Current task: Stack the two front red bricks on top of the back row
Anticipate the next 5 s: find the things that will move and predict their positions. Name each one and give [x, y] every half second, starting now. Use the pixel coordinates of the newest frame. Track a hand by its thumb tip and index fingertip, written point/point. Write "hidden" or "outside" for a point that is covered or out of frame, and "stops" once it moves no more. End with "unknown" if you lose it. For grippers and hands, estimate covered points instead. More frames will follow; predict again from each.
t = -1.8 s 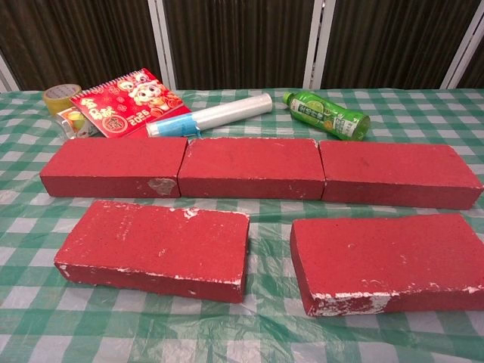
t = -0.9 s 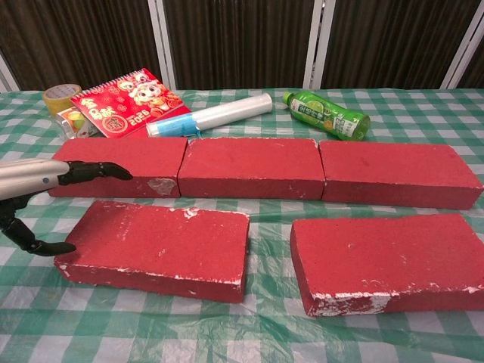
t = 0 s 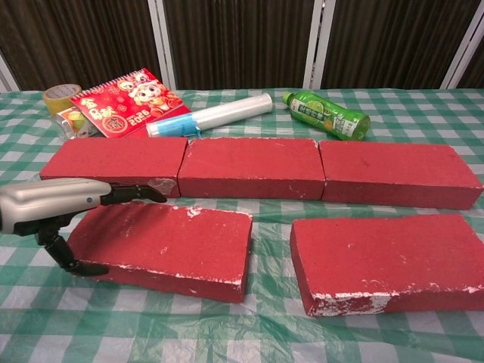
red brick with small chips: [160, 250] [161, 250] [155, 246] [144, 207] [142, 145] [154, 115] [170, 121] [179, 132] [182, 138] [184, 142] [183, 144]
left robot hand: [109, 270]/[167, 200] [107, 271]/[169, 206] [103, 268]/[162, 203] [91, 235]/[149, 162] [98, 173]/[145, 104] [118, 137]/[155, 80] [135, 143]/[171, 87] [143, 154]/[179, 99] [146, 158]/[183, 105] [148, 161]/[186, 109] [147, 162]/[185, 110]

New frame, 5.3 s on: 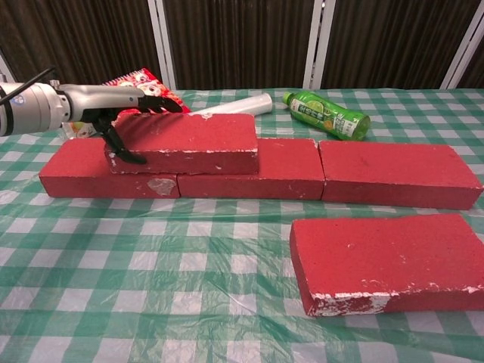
red brick with large white worn patch: [394, 264] [394, 264] [394, 264] [394, 264] [394, 264] [393, 259] [386, 207] [366, 98] [366, 120] [351, 136] [345, 140]
left robot hand: [147, 161]/[182, 110] [145, 154]/[183, 101] [32, 161]/[70, 89] outside outside outside outside outside outside outside outside
right robot hand: outside outside outside [456, 293]/[392, 194] [438, 307]/[377, 209] [425, 304]/[369, 209] [411, 245]/[370, 159] [384, 128]/[355, 59] [380, 141]/[352, 87] [365, 156]/[334, 105] [358, 160]/[327, 109]

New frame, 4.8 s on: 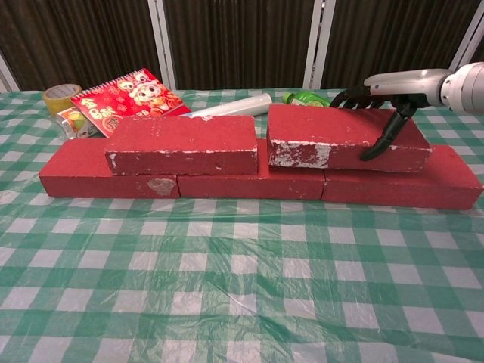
red brick with large white worn patch: [346, 138] [342, 142] [336, 143] [337, 146] [339, 147] [340, 148] [340, 148] [340, 148] [333, 149] stops
right robot hand: [360, 158]/[329, 107] [355, 163]/[324, 111] [349, 164]/[319, 112] [349, 166]/[318, 110] [353, 168]/[321, 113] [357, 166]/[324, 109] [420, 151]/[390, 83] [441, 167]/[409, 97] [423, 183]/[390, 114] [446, 167]/[411, 95] outside

